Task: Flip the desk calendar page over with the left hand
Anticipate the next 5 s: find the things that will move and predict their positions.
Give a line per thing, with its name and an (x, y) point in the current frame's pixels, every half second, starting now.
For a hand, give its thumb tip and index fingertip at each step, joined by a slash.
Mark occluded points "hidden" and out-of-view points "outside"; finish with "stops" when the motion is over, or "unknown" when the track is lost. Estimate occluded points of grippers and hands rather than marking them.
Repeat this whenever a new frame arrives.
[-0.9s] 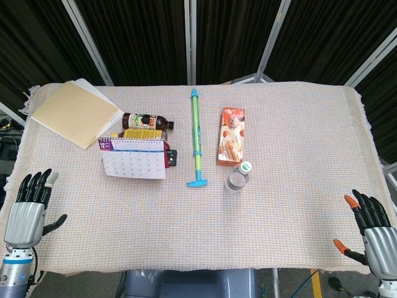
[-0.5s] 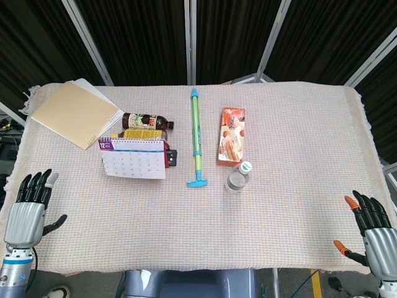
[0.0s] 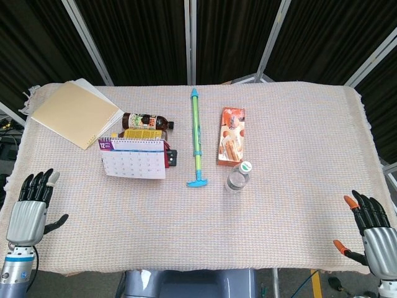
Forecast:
white desk calendar page: (133, 159) (133, 159) (133, 159) (133, 159) (133, 159) (131, 153) (126, 138) (126, 126) (134, 121) (138, 134) (138, 134)
left robot hand: (67, 215)/(58, 173) (65, 193)/(64, 162) (72, 178)/(76, 157) (91, 176)/(94, 159) (101, 178)/(104, 161) (101, 177)/(106, 157) (102, 169)/(111, 144) (113, 162)/(122, 129) (122, 166)/(129, 122) (120, 166)/(126, 124) (114, 163)/(118, 117)
right robot hand: (335, 241)/(345, 197) (336, 241)/(346, 196) (337, 241)/(349, 196) (339, 240)/(352, 196) (339, 241)/(352, 196) (338, 241)/(351, 196) (338, 241)/(351, 196) (340, 239)/(354, 194) (342, 237)/(356, 192) (342, 236)/(357, 192) (346, 236)/(362, 191)

